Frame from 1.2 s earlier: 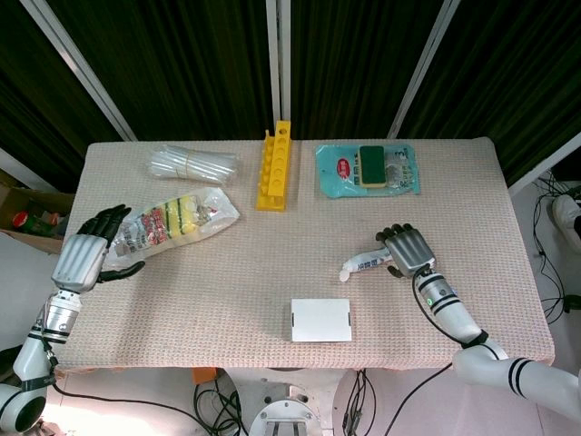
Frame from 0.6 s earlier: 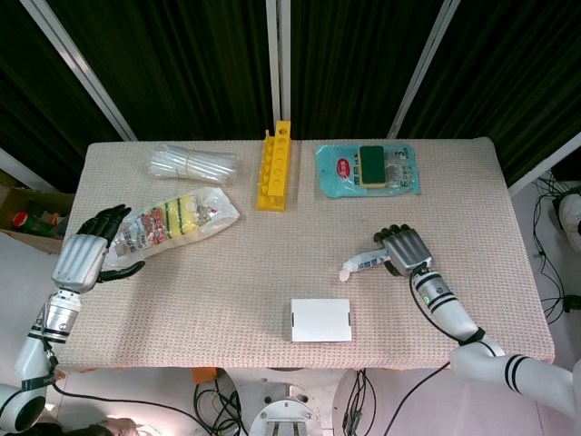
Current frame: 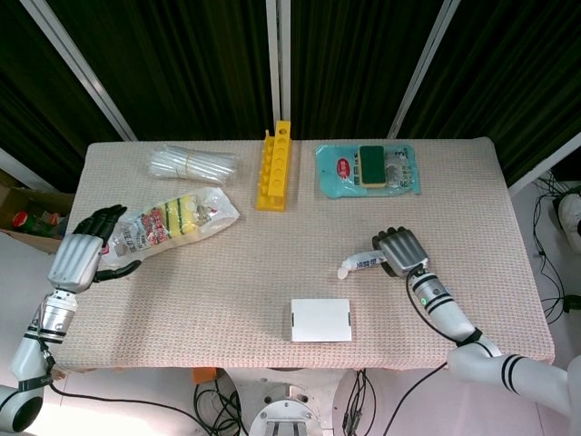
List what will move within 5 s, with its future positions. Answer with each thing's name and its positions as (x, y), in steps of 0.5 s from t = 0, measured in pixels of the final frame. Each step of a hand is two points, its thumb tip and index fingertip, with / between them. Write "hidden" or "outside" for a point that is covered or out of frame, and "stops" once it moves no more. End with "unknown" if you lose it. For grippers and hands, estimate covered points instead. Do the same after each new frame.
white toothpaste tube: (366, 261) (364, 262) (359, 255) (356, 248) (365, 228) (348, 225) (301, 235) (278, 241) (267, 246) stops
left robot hand: (140, 262)/(126, 208) (137, 262)/(124, 208) (135, 262)/(122, 208) (136, 262)/(122, 208) (142, 258)/(129, 204) (172, 249)/(165, 189) (245, 256)/(249, 185) (288, 266)/(304, 196) (305, 267)/(327, 202) (301, 254)/(318, 192) (292, 239)/(302, 180)
right robot hand: (383, 262)/(375, 245) (381, 262)/(373, 249) (377, 257)/(373, 250) (376, 253)/(372, 245) (376, 236)/(378, 228) (354, 235)/(358, 226) (309, 244)/(312, 237) (286, 250)/(290, 242) (276, 254)/(281, 245) stops

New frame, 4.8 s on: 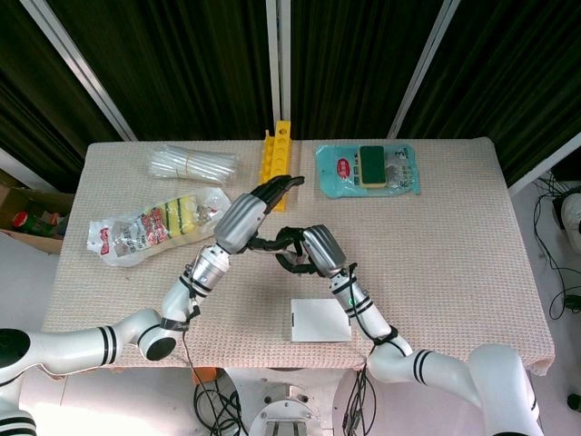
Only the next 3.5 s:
white toothpaste tube: (268, 246) (266, 245) (267, 246) (265, 248) (266, 249) (266, 250) (276, 244) (333, 238)
left robot hand: (292, 240)/(303, 180) (290, 239)/(299, 181) (290, 239)/(298, 182) (289, 237)/(296, 182) (287, 233)/(295, 181) (287, 233)/(296, 180) (271, 224)/(281, 167) (207, 215)/(201, 162)
right robot hand: (278, 254)/(279, 244) (279, 254)/(281, 244) (280, 255)/(281, 244) (277, 255)/(279, 245) (275, 255)/(279, 246) (274, 256)/(279, 247) (287, 254)/(290, 245) (344, 248)/(346, 238)

